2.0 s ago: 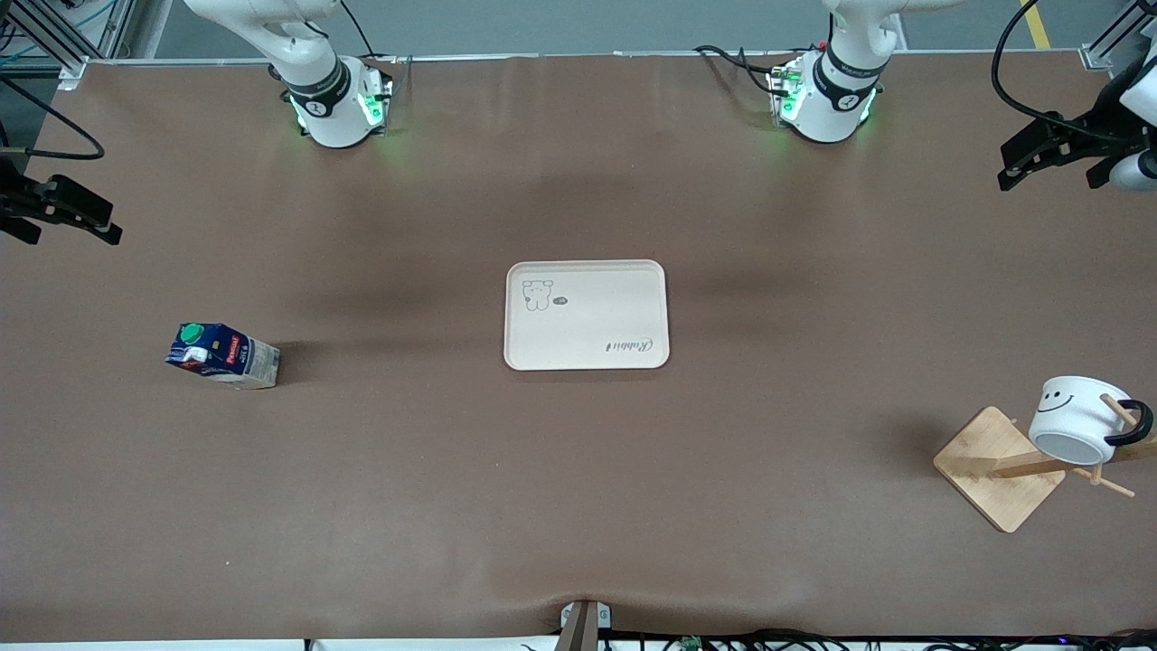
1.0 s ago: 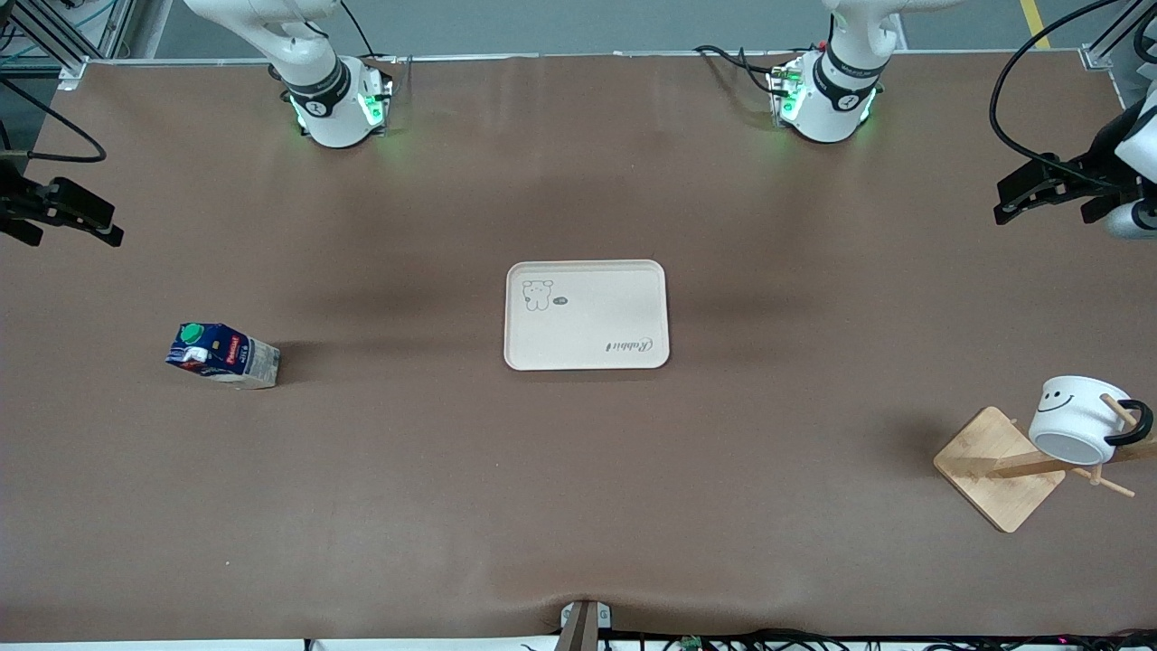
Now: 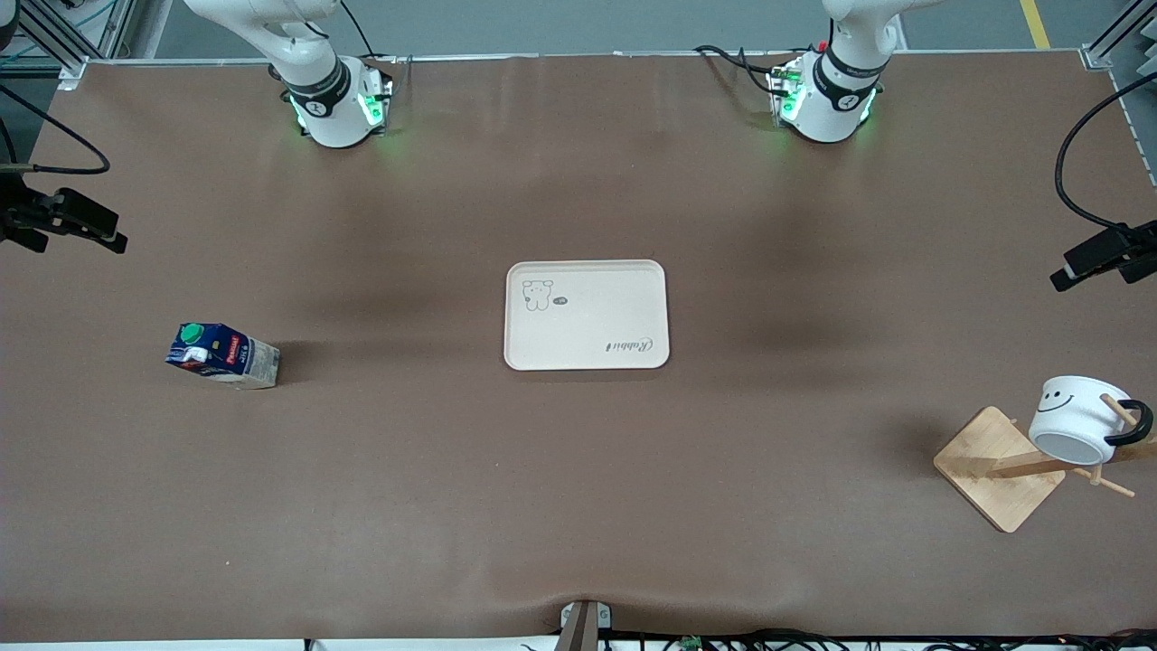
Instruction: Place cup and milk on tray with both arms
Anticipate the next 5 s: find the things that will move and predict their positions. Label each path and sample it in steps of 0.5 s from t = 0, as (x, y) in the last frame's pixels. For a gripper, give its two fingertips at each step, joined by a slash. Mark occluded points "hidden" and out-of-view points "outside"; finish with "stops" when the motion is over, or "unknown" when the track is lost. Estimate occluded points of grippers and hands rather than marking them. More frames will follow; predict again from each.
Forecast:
white smiley mug: (1083, 420) (1083, 420) (1083, 420) (1083, 420) (1083, 420) (1083, 420) (1084, 420) (1085, 424) (1079, 426) (1072, 416) (1039, 391)
robot's left gripper: (1058, 285)/(1120, 277) (1090, 287)/(1133, 278) (1099, 316)/(1128, 312) (1086, 343)/(1106, 350) (1068, 374)/(1090, 388) (1080, 384)/(1104, 402) (1057, 400)/(1071, 411) (1062, 409)/(1064, 411) (1052, 413)/(1054, 415) (1045, 401)/(1046, 403) (1010, 377)/(1012, 379)
robot's right gripper: (47, 246)/(121, 246) (49, 247)/(122, 248) (54, 251)/(127, 252) (64, 265)/(136, 265) (65, 265)/(136, 266) (66, 266)/(136, 267) (61, 266)/(133, 266) (61, 266)/(133, 267) (67, 271)/(138, 272) (89, 286)/(156, 287) (105, 305)/(168, 307)

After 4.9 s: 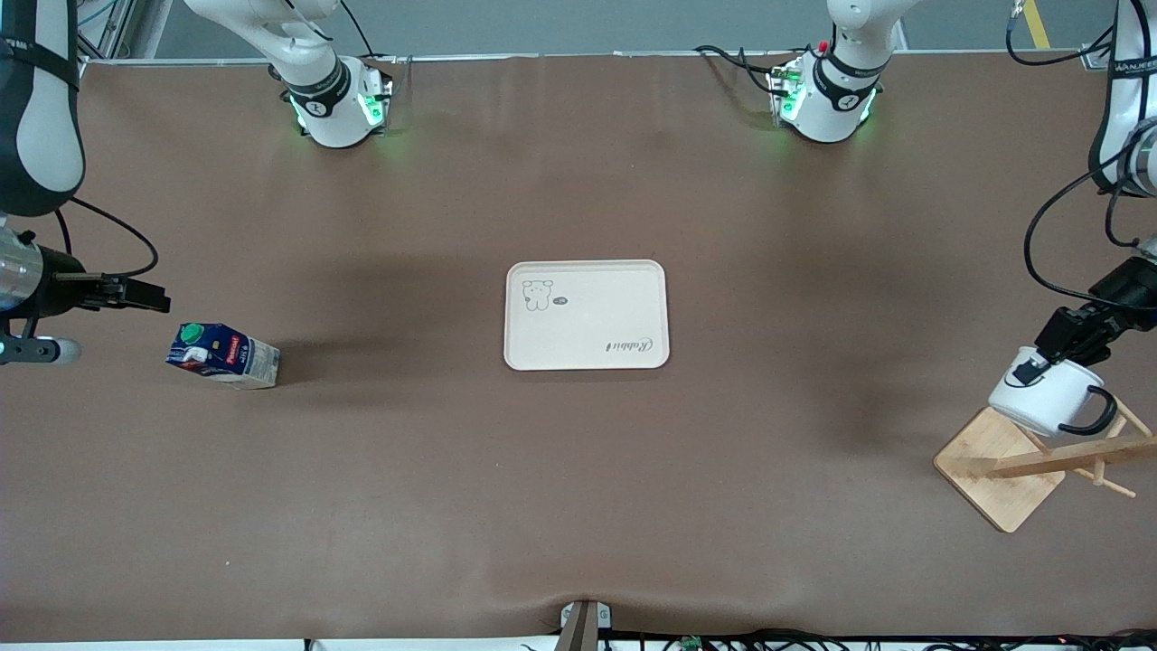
white smiley mug: (1050, 394) (994, 380) (928, 366) (861, 352) (788, 334) (716, 317) (671, 301) hidden hidden hidden hidden
blue milk carton: (224, 356) (224, 356) (224, 356) (224, 356) (224, 356) (224, 356) (224, 356) (224, 356) (223, 349) (224, 336) (265, 326)
robot's left gripper: (1021, 380)/(1023, 382) (967, 368)/(969, 369) (905, 354)/(908, 354) (830, 337)/(833, 336) (752, 315)/(756, 315) (694, 304)/(698, 304) (650, 283)/(653, 282) (615, 283)/(618, 282) (613, 288)/(616, 287) (614, 283)/(617, 282) (608, 277)/(611, 276)
robot's right gripper: (101, 303)/(165, 305) (126, 318)/(185, 320) (143, 335)/(199, 338) (153, 342)/(208, 345) (165, 343)/(218, 346) (180, 344)/(230, 347) (187, 345)/(225, 347) (188, 345)/(224, 347) (189, 341)/(226, 341) (179, 330)/(220, 327) (219, 318)/(261, 317)

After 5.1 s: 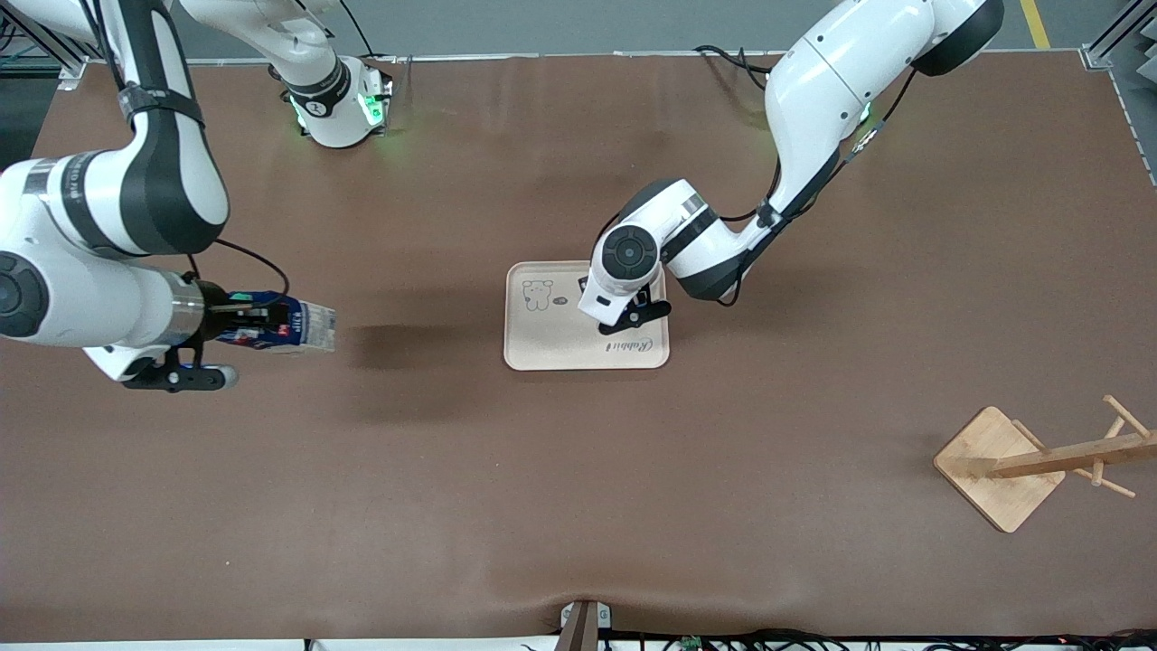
blue milk carton: (277, 324) (325, 317) (370, 309) (417, 307) (478, 311) (523, 308) (541, 309) stops
robot's left gripper: (609, 278)/(612, 277) (612, 281)/(615, 280) (598, 288)/(625, 279) (591, 303)/(637, 285) (657, 313)/(712, 294) (756, 330)/(815, 309) (891, 327)/(957, 313) (922, 308)/(993, 296) (963, 285)/(1042, 280) (1005, 249)/(1088, 250) (992, 232)/(1074, 235)
robot's right gripper: (239, 315)/(281, 316) (293, 307)/(336, 310) (338, 294)/(381, 300) (387, 288)/(428, 297) (457, 290)/(497, 300) (507, 292)/(545, 299) (517, 295)/(553, 302) (527, 299)/(564, 305) stops

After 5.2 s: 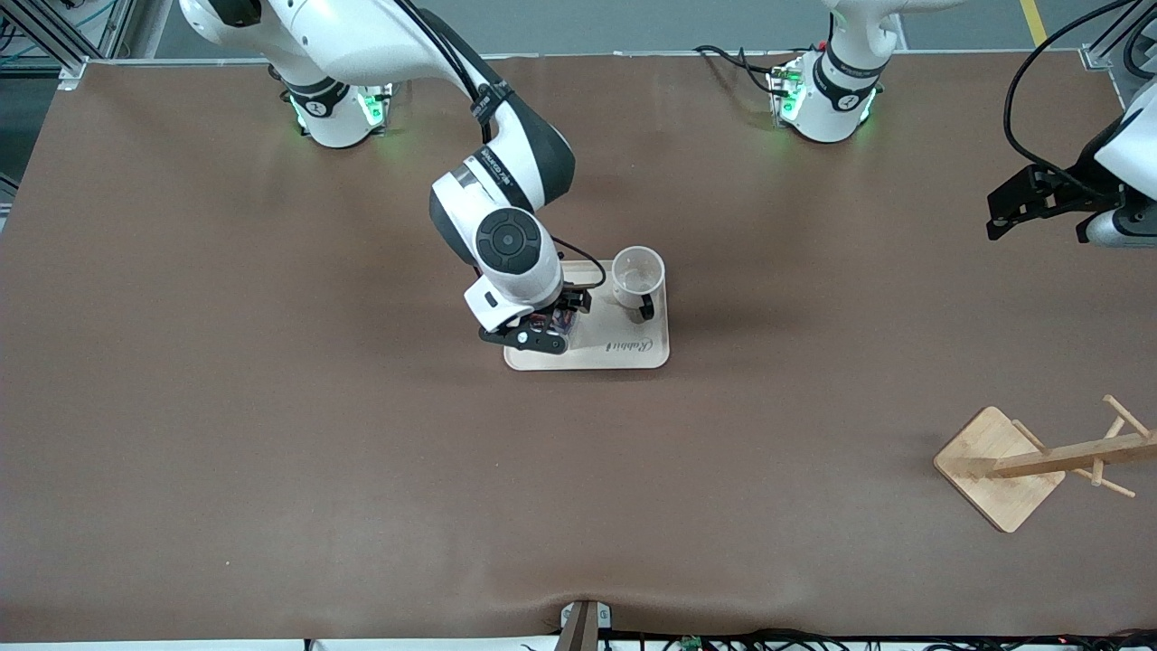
robot's left gripper: (992, 233)/(1074, 236) (990, 235)/(1071, 238) (997, 236)/(1078, 237) (1006, 235)/(1087, 235) (1007, 234)/(1088, 234) (1007, 233)/(1088, 234) (1007, 233)/(1088, 234) (1011, 230)/(1092, 230) (1014, 217)/(1097, 217) (1007, 210)/(1089, 211) (1003, 209)/(1084, 211)
robot's right gripper: (520, 299)/(571, 307) (519, 297)/(570, 305) (516, 292)/(569, 300) (503, 293)/(558, 302) (468, 310)/(526, 322) (393, 301)/(454, 319) (309, 293)/(370, 318) (176, 281)/(241, 302) (128, 254)/(197, 270) (96, 230)/(169, 240) (84, 221)/(159, 223)

